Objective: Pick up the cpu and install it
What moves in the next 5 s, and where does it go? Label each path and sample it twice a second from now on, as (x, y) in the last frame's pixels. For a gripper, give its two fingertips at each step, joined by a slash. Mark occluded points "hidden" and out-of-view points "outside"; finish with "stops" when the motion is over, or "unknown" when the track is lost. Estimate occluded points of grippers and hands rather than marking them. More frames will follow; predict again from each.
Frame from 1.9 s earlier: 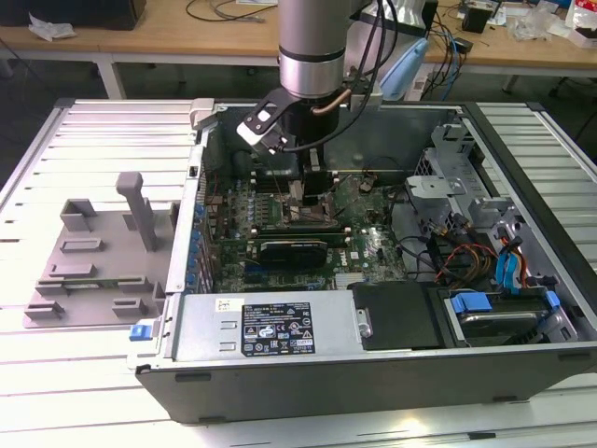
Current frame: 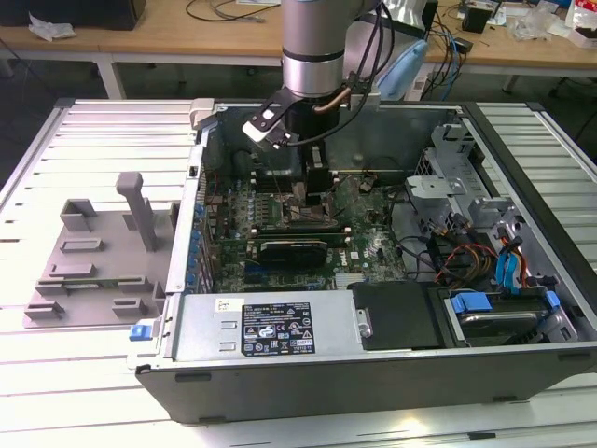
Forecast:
square silver CPU: (305, 192) (306, 196) (306, 199) (306, 200) (305, 202) stops
gripper: (312, 204)/(308, 186) (315, 207)/(311, 190) (313, 212)/(309, 194) (312, 215)/(308, 198) (311, 216)/(308, 199) stops

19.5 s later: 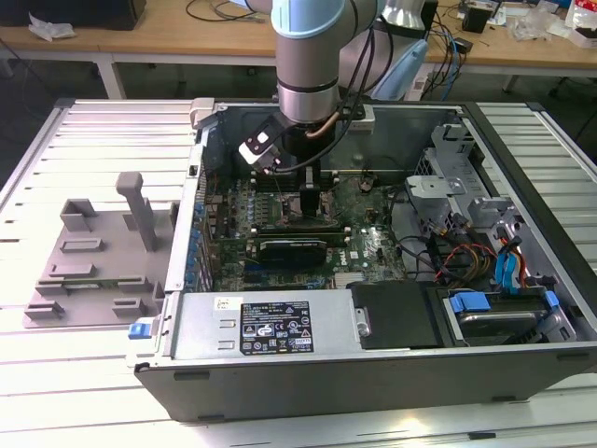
gripper: (309, 218)/(308, 197) (309, 217)/(308, 195) (309, 207)/(309, 207) (304, 207)/(304, 207) (305, 207)/(305, 207) (305, 209)/(305, 209) (305, 209)/(305, 209) (306, 204)/(306, 204) (307, 195)/(307, 195) (307, 188)/(307, 188) (307, 187)/(307, 187)

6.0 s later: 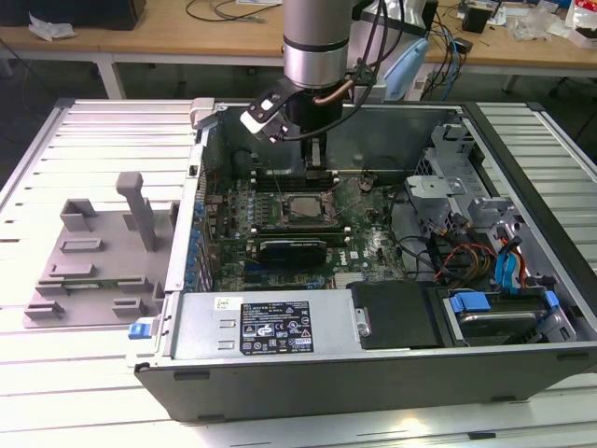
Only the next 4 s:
gripper: (311, 187)/(311, 186) (311, 186)/(311, 186) (311, 186)/(311, 186) (311, 186)/(311, 185) (314, 186)/(314, 185) (318, 185)/(318, 185) (322, 185)/(322, 185) (329, 185)/(329, 185) (330, 184)/(330, 184)

